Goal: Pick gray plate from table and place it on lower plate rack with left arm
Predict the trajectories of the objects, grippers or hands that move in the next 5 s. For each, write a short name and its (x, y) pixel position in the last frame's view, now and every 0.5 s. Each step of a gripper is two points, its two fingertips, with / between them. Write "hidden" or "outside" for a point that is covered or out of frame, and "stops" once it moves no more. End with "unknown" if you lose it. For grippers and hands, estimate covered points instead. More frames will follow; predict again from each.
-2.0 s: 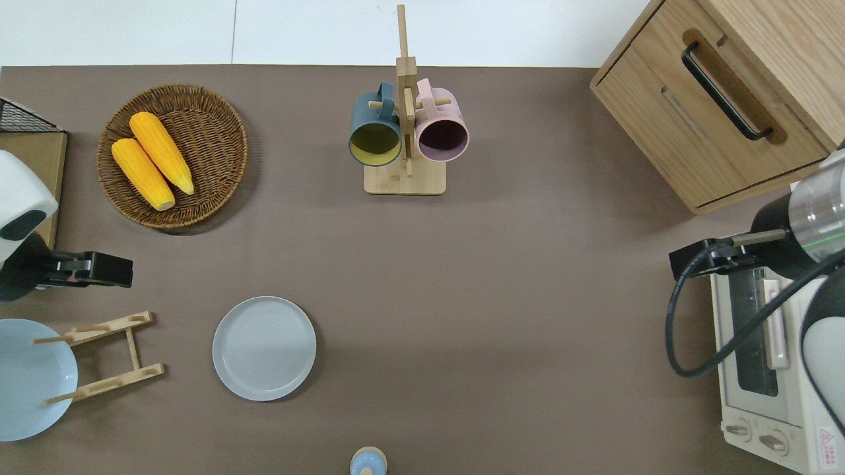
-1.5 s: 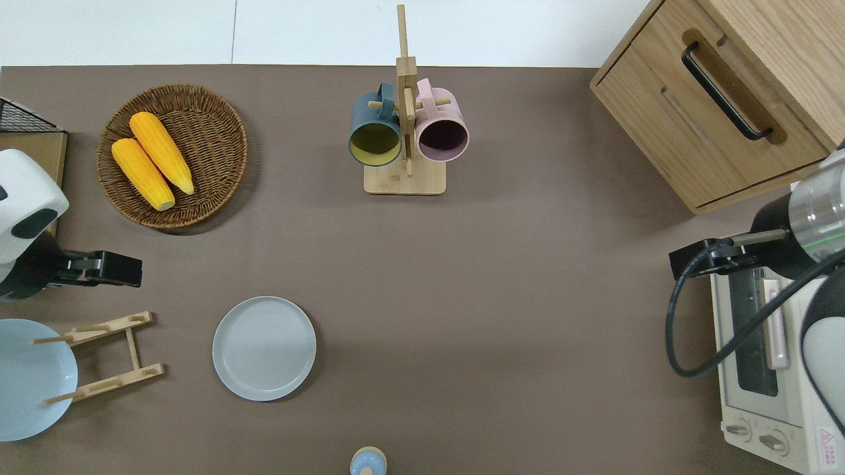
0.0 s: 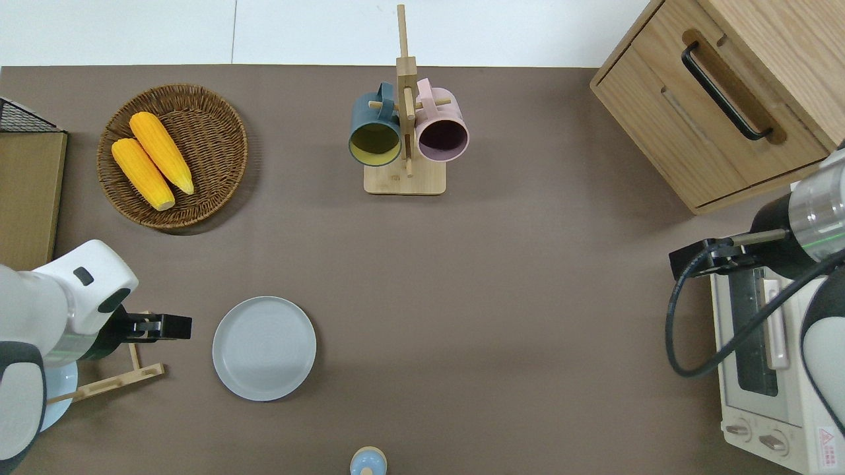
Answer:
gray plate: (264, 348) (264, 348) (264, 348) (264, 348) (264, 348) (264, 348) (264, 348) (263, 347) (262, 344) (257, 333) (242, 327)
robot's left gripper: (186, 332)/(124, 335) (201, 340)/(145, 341) (213, 345)/(161, 348) (218, 348)/(168, 351) (224, 350)/(175, 353) (233, 350)/(186, 354) (231, 349)/(199, 352) (218, 349)/(216, 350) (217, 348)/(215, 348) (207, 337)/(206, 337) (187, 329)/(185, 330)

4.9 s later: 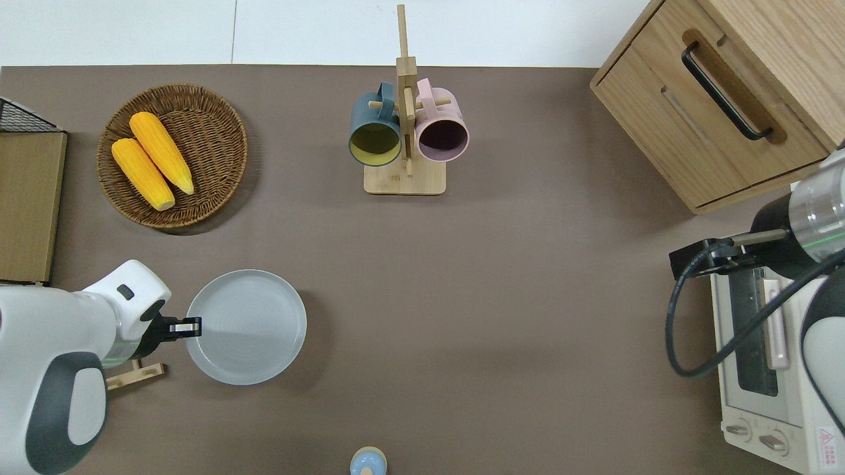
gray plate: (246, 327) (218, 328) (166, 341) (109, 349) (72, 356) (64, 359) (74, 359) (81, 358) (88, 356) stops
robot's left gripper: (191, 330)/(189, 330) (157, 330)/(155, 330) (115, 337)/(113, 337) (37, 343)/(34, 343) outside outside (5, 354)/(1, 354) (25, 352)/(23, 352) (33, 351)/(23, 351) (65, 349)/outside (89, 344)/(14, 342)

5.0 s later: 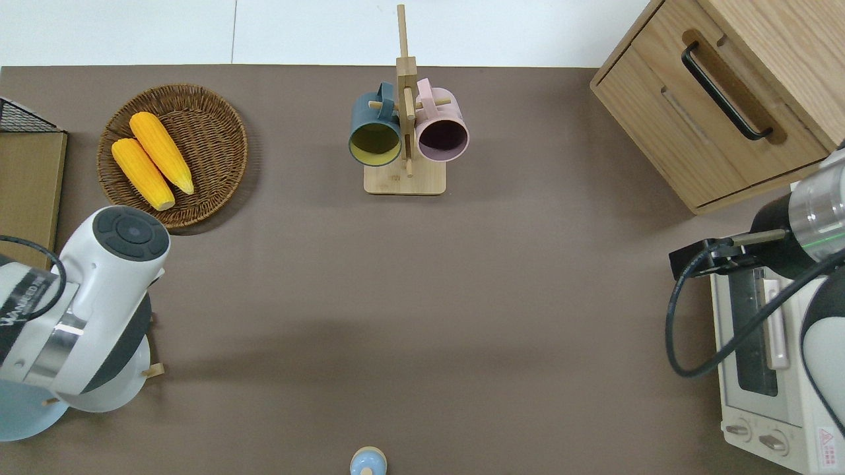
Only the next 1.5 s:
robot's left gripper: (89, 344)/(14, 342) (140, 322)/(67, 322) (177, 306)/(109, 308) (158, 279)/(89, 282)

